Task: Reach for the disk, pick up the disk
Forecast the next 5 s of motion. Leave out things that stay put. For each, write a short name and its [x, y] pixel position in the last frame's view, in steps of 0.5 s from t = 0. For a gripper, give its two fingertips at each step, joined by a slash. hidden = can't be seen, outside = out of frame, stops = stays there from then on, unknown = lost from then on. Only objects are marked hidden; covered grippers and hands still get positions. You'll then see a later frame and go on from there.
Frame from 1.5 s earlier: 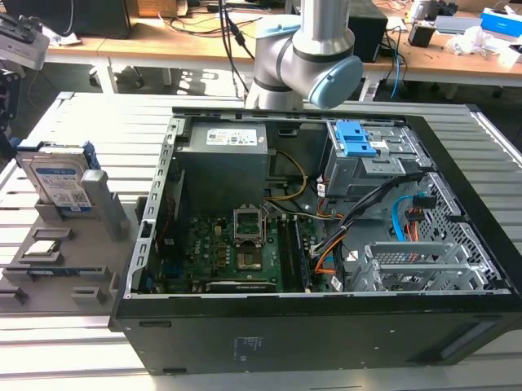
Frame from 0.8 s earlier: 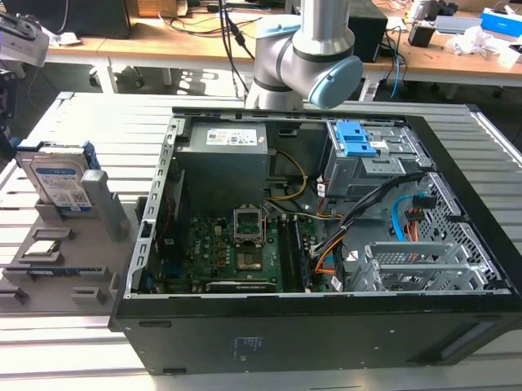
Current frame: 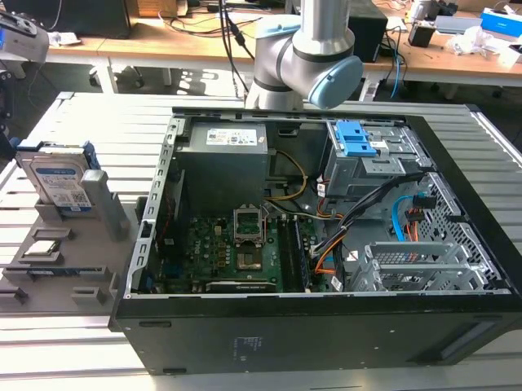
gripper: [2, 147]/[2, 148] [2, 148]/[2, 148] [2, 148]/[2, 148] [2, 148]/[2, 148] [4, 145]/outside [8, 138]/outside [18, 123]/[1, 146] [25, 119]/[9, 141] [31, 126]/[15, 148] [39, 136]/[24, 158] [43, 143]/[29, 165]

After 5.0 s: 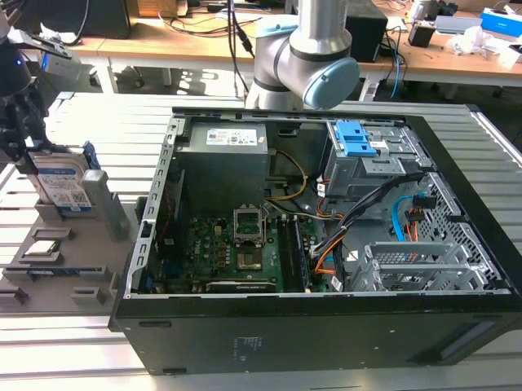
hard disk in blue caddy: [64, 181] [64, 181] [64, 181] [64, 182] [64, 182] [64, 182] [63, 182] [62, 180] [61, 177] [60, 173] [58, 170]
gripper: [43, 143]/[29, 165] [45, 148]/[32, 170] [45, 148]/[32, 170] [45, 149]/[32, 170] [43, 155]/[36, 166] [43, 155]/[36, 166] [43, 154]/[36, 166] [42, 153]/[35, 165] [40, 149]/[32, 161] [38, 144]/[30, 156] [36, 140]/[28, 152]

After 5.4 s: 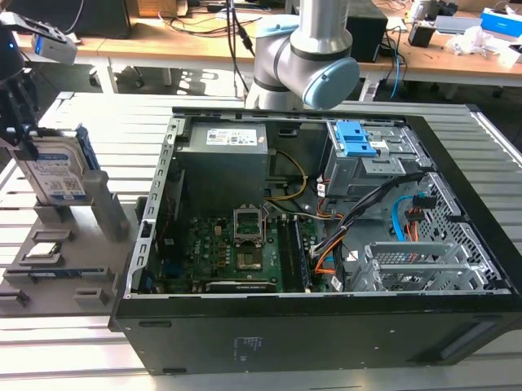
hard disk in blue caddy: [57, 167] [54, 160] [51, 153] [47, 144] [44, 135] [41, 127] [38, 116] [34, 105] [30, 94] [26, 83] [22, 71]
gripper: [34, 136]/[26, 148] [31, 130]/[23, 142] [27, 122]/[18, 133] [22, 112]/[13, 124] [18, 104]/[9, 115] [14, 94]/[4, 105] [7, 79]/outside [0, 65]/outside outside outside outside

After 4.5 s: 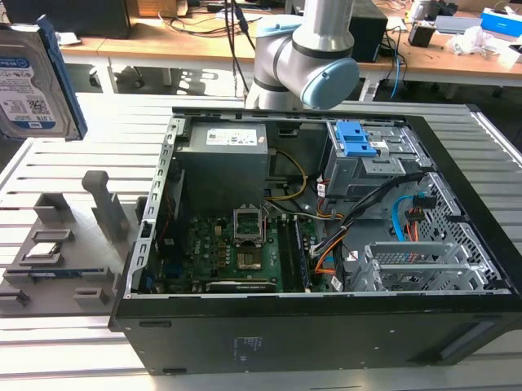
hard disk in blue caddy: [26, 83] [22, 71] [19, 60] [17, 51] [21, 50] [38, 51] [59, 51] [83, 52] [108, 53] [134, 54] [155, 55]
gripper: outside outside outside outside outside outside [28, 6]/[18, 15] [52, 7]/[43, 16] [74, 8]/[65, 17] [114, 9]/[108, 18] [137, 10]/[132, 19]

